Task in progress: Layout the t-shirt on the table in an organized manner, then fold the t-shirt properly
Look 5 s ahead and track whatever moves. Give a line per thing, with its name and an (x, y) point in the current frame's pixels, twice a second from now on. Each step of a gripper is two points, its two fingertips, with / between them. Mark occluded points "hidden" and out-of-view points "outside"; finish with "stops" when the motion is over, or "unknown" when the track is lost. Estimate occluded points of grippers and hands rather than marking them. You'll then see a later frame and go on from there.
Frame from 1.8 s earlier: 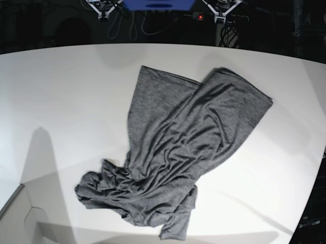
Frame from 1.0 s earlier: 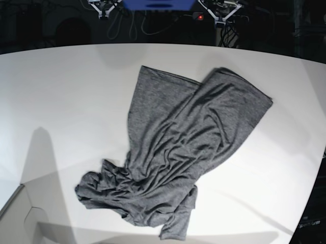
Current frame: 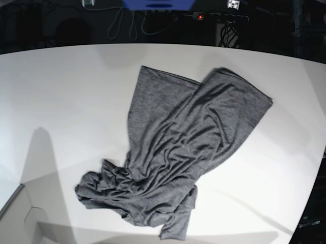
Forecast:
grey long-sleeved t-shirt: (176, 148) (176, 148) (176, 148) (176, 148) (176, 150) (176, 154) (179, 153) (181, 150) (181, 149) (184, 153) (191, 151)
robot's left gripper: outside (237, 18)/(237, 18) (235, 47)/(235, 46) (273, 96)/(273, 96) (261, 107)/(261, 107) (269, 136)/(269, 136) (274, 158)/(274, 158) (282, 172)/(282, 172) (190, 123)/(190, 123) (188, 95)/(188, 95) (271, 105)/(271, 105)
robot's right gripper: outside (61, 13)/(60, 13) (59, 55)/(58, 55) (111, 56)/(110, 57) (141, 88)/(140, 89) (177, 83)/(176, 83) (207, 73)/(206, 73) (189, 73)/(188, 74) (134, 103)/(133, 103) (106, 110)/(106, 111) (105, 115)/(104, 115)

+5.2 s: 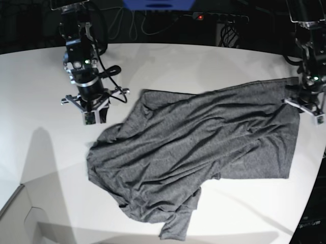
robot's left gripper: (296, 110)/(296, 110) (307, 110)/(307, 110) (295, 91)/(294, 91) (300, 84)/(287, 90) (298, 87)/(297, 88) (318, 149)/(318, 150) (296, 166)/(295, 167) (297, 118)/(288, 128) (291, 96)/(285, 103) (301, 88)/(300, 89) (310, 101)/(310, 101)
robot's right gripper: (105, 120)/(104, 120) (132, 107)/(131, 107) (148, 96)/(141, 98) (145, 95)/(138, 97) (145, 95)/(138, 97) (145, 94)/(138, 97) (138, 88)/(131, 90) (137, 88)/(130, 91) (137, 90)/(130, 93) (140, 93)/(133, 96) (143, 93)/(136, 96)

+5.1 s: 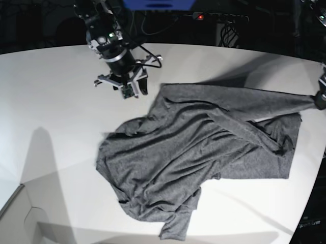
grey long-sleeved t-shirt: (196, 147) (196, 147) (196, 146) (196, 148) (195, 150) (195, 151) (192, 152) (192, 156) (193, 160) stops
robot's left gripper: (317, 106)/(317, 106) (320, 106)/(320, 106) (317, 94)/(317, 95) (316, 91)/(316, 92) (309, 92)/(309, 92) (310, 92)/(309, 92) (275, 78)/(275, 78) (305, 87)/(305, 87) (318, 115)/(318, 115) (322, 126)/(322, 126) (323, 126)/(323, 127)
robot's right gripper: (145, 92)/(138, 95) (168, 78)/(158, 83) (178, 87)/(169, 92) (160, 94)/(150, 97) (160, 98)/(157, 99) (158, 131)/(157, 132) (188, 153)/(187, 153) (184, 177)/(183, 178) (169, 173)/(168, 173) (165, 168)/(147, 173) (136, 137)/(119, 140)

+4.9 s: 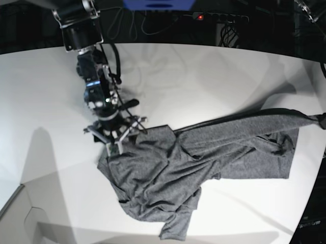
grey long-sleeved t-shirt: (192, 162) (192, 158) (191, 155) (191, 154) (189, 152) (187, 149) (184, 146) (180, 144) (176, 141) (175, 140) (173, 139)
robot's left gripper: (323, 126)/(323, 127) (323, 125)/(323, 125) (316, 103)/(316, 103) (311, 90)/(311, 90) (309, 74)/(309, 74) (302, 73)/(302, 73) (302, 85)/(301, 85) (306, 91)/(306, 92) (305, 106)/(305, 107) (269, 107)/(269, 110) (242, 93)/(240, 95)
robot's right gripper: (134, 146)/(117, 148) (112, 146)/(96, 147) (84, 140)/(67, 141) (139, 141)/(121, 144) (120, 131)/(104, 134) (113, 118)/(96, 123) (99, 114)/(82, 117) (100, 99)/(83, 102) (100, 97)/(83, 100) (99, 93)/(81, 96) (99, 94)/(80, 97)

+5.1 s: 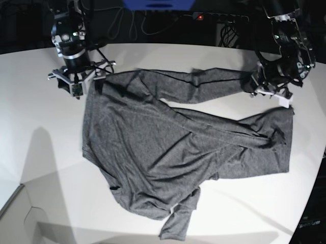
grey long-sleeved t-shirt: (173, 139) (174, 139) (175, 137) (174, 132) (171, 130) (171, 130) (171, 130) (171, 130) (173, 129) (183, 124) (184, 123)
robot's left gripper: (246, 88)/(244, 90) (267, 86)/(265, 88) (271, 83)/(269, 85) (291, 90)/(289, 92) (299, 119)/(295, 126) (283, 132)/(273, 144) (282, 132)/(270, 144) (281, 141)/(277, 145) (283, 148)/(283, 148) (314, 101)/(313, 102) (299, 80)/(299, 80)
robot's right gripper: (100, 93)/(82, 96) (123, 87)/(105, 91) (118, 74)/(100, 78) (112, 60)/(94, 65) (107, 68)/(88, 73) (105, 70)/(87, 74) (105, 72)/(86, 77) (104, 70)/(86, 74) (104, 72)/(86, 76) (96, 73)/(78, 77) (96, 74)/(79, 77)

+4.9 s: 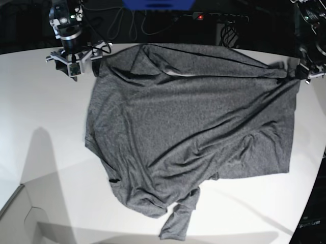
grey long-sleeved t-shirt: (184, 123) (184, 123) (184, 123) (184, 123) (184, 124) (185, 124) (183, 123) (180, 121) (176, 119) stops
robot's left gripper: (300, 78)/(300, 78) (309, 82)/(305, 90) (282, 140)/(282, 140) (284, 137)/(283, 137) (295, 148)/(295, 148) (301, 160)/(301, 160) (285, 128)/(285, 128) (286, 129)/(286, 129) (286, 134)/(286, 134) (287, 137)/(287, 137) (288, 121)/(288, 121)
robot's right gripper: (96, 74)/(79, 77) (96, 77)/(78, 81) (96, 79)/(78, 82) (96, 82)/(78, 85) (92, 80)/(74, 84) (75, 135)/(57, 136) (96, 153)/(80, 155) (69, 126)/(53, 126) (49, 113)/(33, 113) (75, 161)/(58, 161) (74, 159)/(58, 159)

